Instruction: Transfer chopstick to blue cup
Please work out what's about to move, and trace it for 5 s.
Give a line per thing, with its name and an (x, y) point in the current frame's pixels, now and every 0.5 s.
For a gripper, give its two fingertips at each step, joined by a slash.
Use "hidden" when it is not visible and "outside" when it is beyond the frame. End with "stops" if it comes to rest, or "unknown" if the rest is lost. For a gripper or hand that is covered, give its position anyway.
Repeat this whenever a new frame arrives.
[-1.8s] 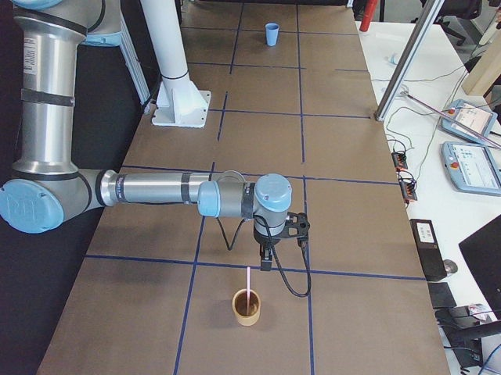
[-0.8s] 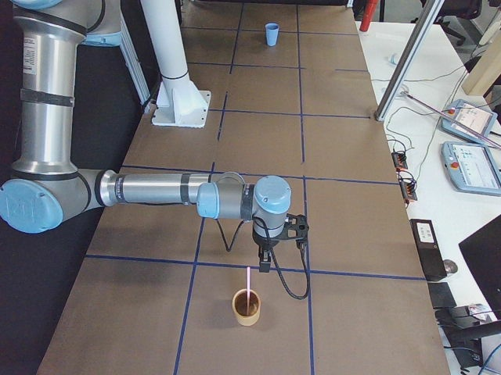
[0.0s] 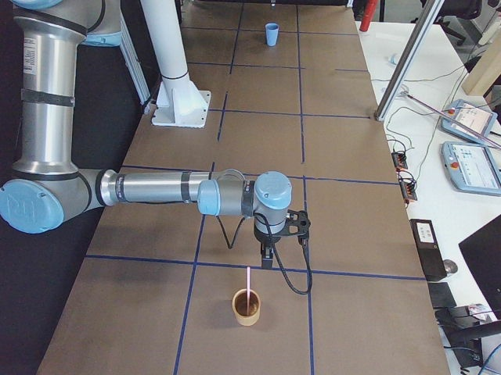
blue cup: (272, 34) (272, 34) (272, 34) (272, 32) (273, 28) (274, 25) (274, 42) (273, 69) (271, 92) (271, 99) (270, 103)
robot's left gripper: (273, 2)/(273, 7) (271, 13)/(271, 18) (272, 19)/(271, 24) (270, 23)/(270, 29) (269, 27)/(269, 29) (272, 20)/(272, 21) (282, 15)/(282, 15) (272, 51)/(272, 51) (269, 82)/(269, 83) (266, 92)/(266, 93) (267, 96)/(267, 97)
robot's right gripper: (266, 237)/(265, 264) (267, 237)/(266, 264) (267, 236)/(267, 263) (268, 236)/(268, 263) (269, 234)/(269, 261) (272, 225)/(273, 252) (270, 223)/(271, 250) (269, 220)/(271, 247) stops

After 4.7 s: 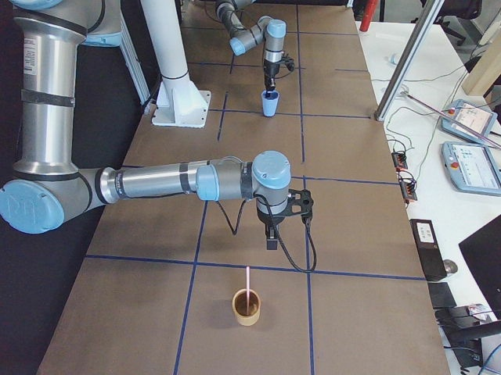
robot's left gripper: (267, 95)/(267, 96) (267, 96)/(267, 96) (266, 90)/(268, 95) (268, 69)/(272, 77) (270, 56)/(274, 63) (271, 54)/(274, 62) (271, 54)/(275, 62) (271, 54)/(275, 62) (271, 53)/(274, 61) (270, 51)/(273, 58) (270, 50)/(273, 56)
robot's right gripper: (271, 218)/(272, 245) (271, 218)/(272, 245) (271, 218)/(272, 245) (270, 221)/(270, 248) (261, 237)/(262, 266) (264, 251)/(257, 280) (264, 255)/(257, 284) (267, 253)/(263, 282) (261, 259)/(255, 288) (253, 266)/(246, 295) (246, 269)/(238, 298)

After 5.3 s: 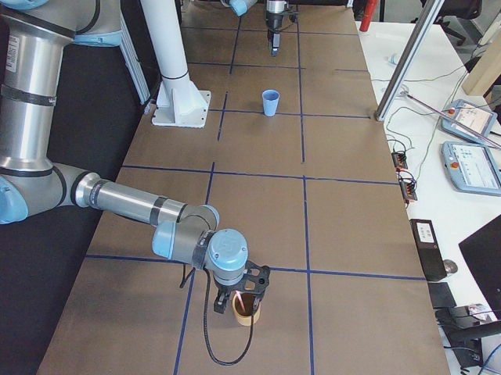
pink chopstick: (241, 302) (241, 303) (240, 303) (239, 304) (237, 305) (234, 300) (229, 294) (236, 271) (267, 207) (298, 144) (294, 110)
robot's left gripper: (270, 49)/(273, 56) (270, 49)/(273, 56) (269, 49)/(273, 55) (269, 48)/(272, 55) (269, 48)/(272, 54) (268, 47)/(271, 52) (268, 45)/(270, 50) (267, 44)/(270, 49) (270, 39)/(273, 44) (288, 15)/(288, 22) outside/(297, 2)
robot's right gripper: (236, 273)/(227, 302) (229, 278)/(218, 307) (232, 278)/(221, 308) (231, 282)/(222, 305) (228, 287)/(223, 302) (230, 291)/(229, 294) (222, 278)/(221, 281) (217, 270)/(216, 272) (265, 213)/(264, 215) (295, 119)/(294, 121) (286, 73)/(285, 74)

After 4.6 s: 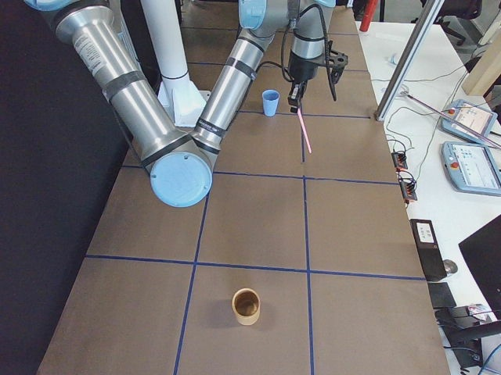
pink chopstick: (305, 130) (291, 104) (278, 78) (271, 69) (270, 77) (266, 85) (263, 89) stops
robot's left gripper: (290, 10)/(290, 17) outside outside outside outside outside outside outside outside stops
robot's right gripper: (294, 108)/(293, 110) (283, 65)/(282, 66) (268, 47)/(268, 48) (265, 54)/(265, 56) (264, 64)/(263, 65) (265, 66)/(262, 72) (271, 65)/(265, 77) (281, 89)/(280, 103) (288, 132)/(289, 148) (289, 174)/(290, 195) (284, 209)/(283, 236)

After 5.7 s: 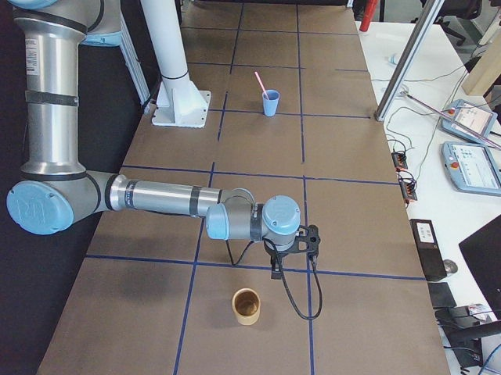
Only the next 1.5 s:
robot's right gripper: (278, 236)/(276, 264) (282, 246)/(280, 276) (281, 233)/(276, 261) (279, 237)/(273, 265)

